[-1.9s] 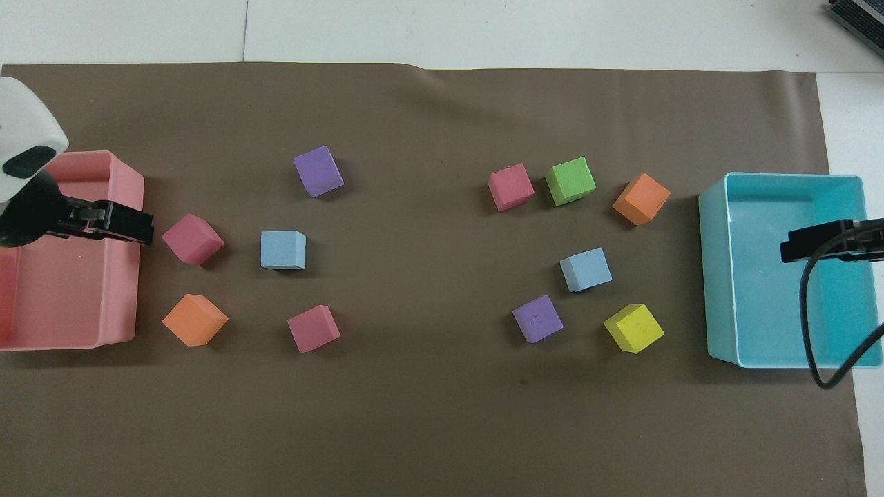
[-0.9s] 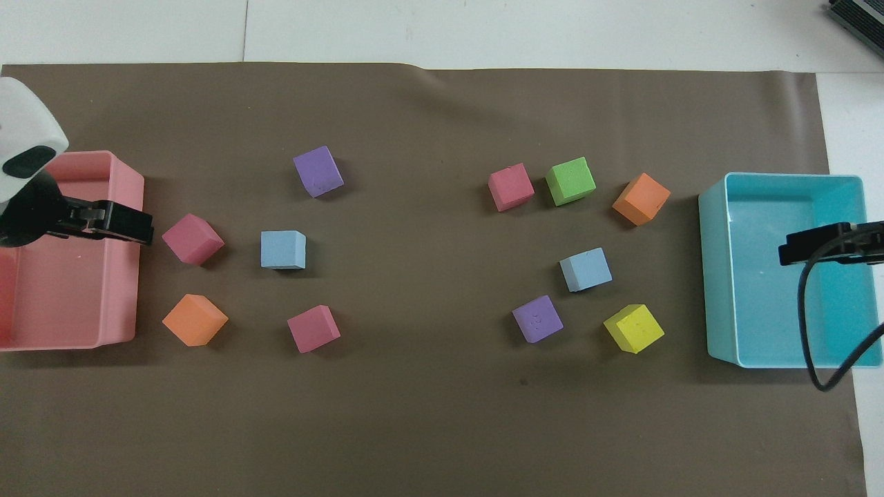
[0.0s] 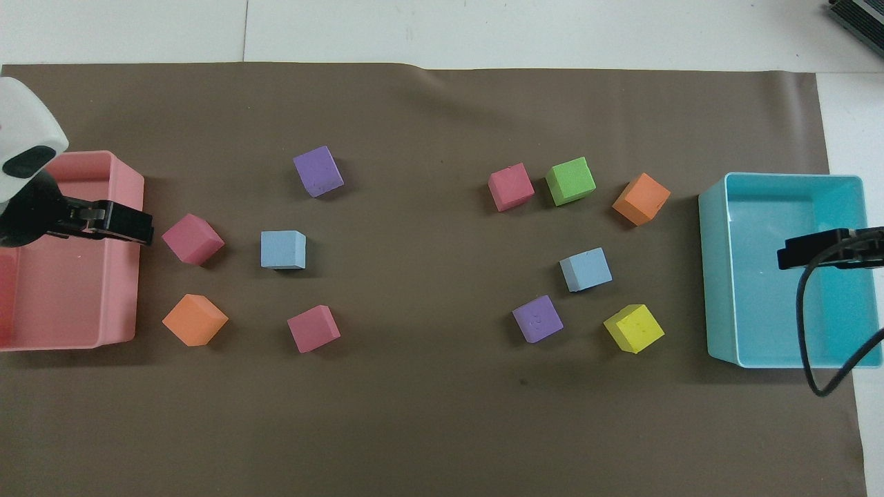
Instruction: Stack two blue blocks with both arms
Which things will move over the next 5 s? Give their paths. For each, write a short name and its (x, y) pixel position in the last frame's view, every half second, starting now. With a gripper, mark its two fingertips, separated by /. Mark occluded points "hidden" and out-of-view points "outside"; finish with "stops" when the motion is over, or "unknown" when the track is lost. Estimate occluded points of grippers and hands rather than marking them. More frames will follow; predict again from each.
robot's right gripper: (866, 257)/(786, 259) (867, 257)/(787, 258) (868, 257)/(787, 258) (868, 258)/(788, 258) (869, 254)/(788, 255) (800, 231)/(726, 234) (705, 230)/(644, 236) (643, 225)/(590, 232) (616, 234)/(567, 246) (608, 250)/(562, 262) (605, 254)/(561, 267)

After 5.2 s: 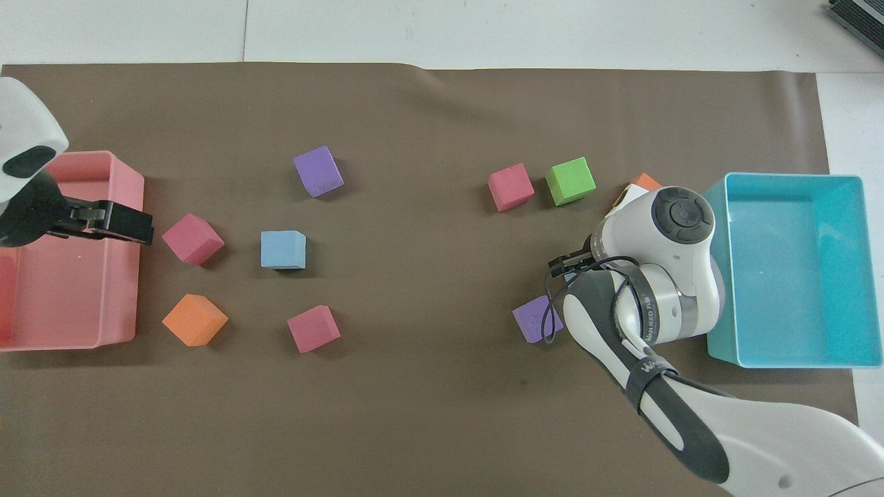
blue block: (586, 269) (586, 269) (593, 264) (602, 258) (527, 262) (455, 276) (430, 277) stops
robot's left gripper: (143, 233)/(64, 228) (143, 233)/(64, 228) (143, 233)/(64, 228) (143, 233)/(64, 228) (136, 230)/(56, 225) (146, 233)/(66, 226) (147, 234)/(67, 227) (177, 240)/(98, 228) (198, 230)/(122, 217) (256, 229)/(191, 218) (300, 232)/(247, 225)
robot's right gripper: (603, 255)/(562, 267) (595, 257)/(568, 265) (603, 245)/(576, 252) (612, 239)/(582, 246) (539, 243)/(508, 248) (469, 262)/(440, 265) (443, 263)/(414, 264) (443, 263)/(415, 265) (445, 265)/(417, 267) stops

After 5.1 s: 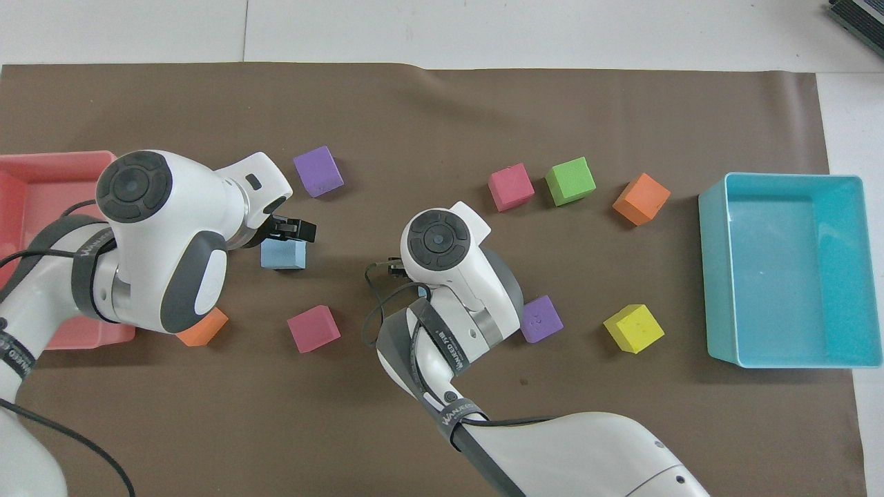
blue block: (283, 250) (283, 250) (283, 250) (283, 250) (285, 249) (299, 238) (345, 234) (403, 255) (420, 267) (428, 275) (433, 280)
robot's left gripper: (303, 231)/(251, 225) (307, 228)/(257, 225) (309, 236)/(260, 237) (308, 243)/(259, 245) (303, 248)/(272, 249) (304, 234)/(273, 235) (375, 233)/(341, 235) (422, 255)/(387, 254) (434, 267)/(400, 266) (439, 273)/(405, 273) (446, 279)/(413, 280)
robot's right gripper: (454, 268)/(413, 269) (457, 260)/(408, 261) (465, 252)/(413, 252) (490, 240)/(436, 243) (521, 238)/(474, 244) (515, 256)/(492, 257) (490, 268)/(490, 268) (477, 283)/(477, 283) stops

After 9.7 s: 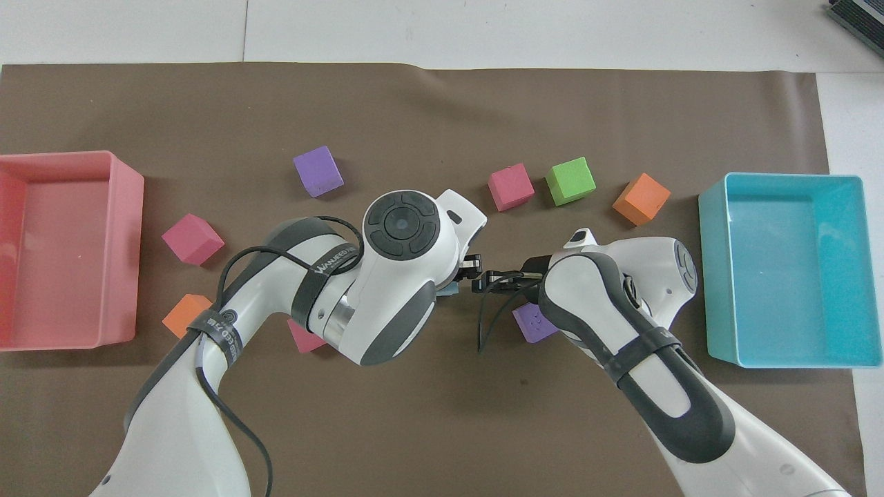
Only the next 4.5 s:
robot's left gripper: (454, 273)/(423, 276) (454, 273)/(422, 276) (453, 273)/(422, 275) (457, 272)/(418, 275) (466, 271)/(412, 274) (458, 257)/(397, 261) (330, 249)/(263, 239) (248, 245)/(177, 230) (215, 266)/(134, 247) (214, 295)/(133, 275)
robot's right gripper: (476, 286)/(476, 286) (476, 286)/(476, 286) (476, 286)/(476, 286) (476, 286)/(476, 286) (476, 286)/(476, 286) (477, 285)/(477, 285) (484, 271)/(484, 271) (518, 234)/(503, 234) (598, 201)/(556, 207) (646, 202)/(596, 206)

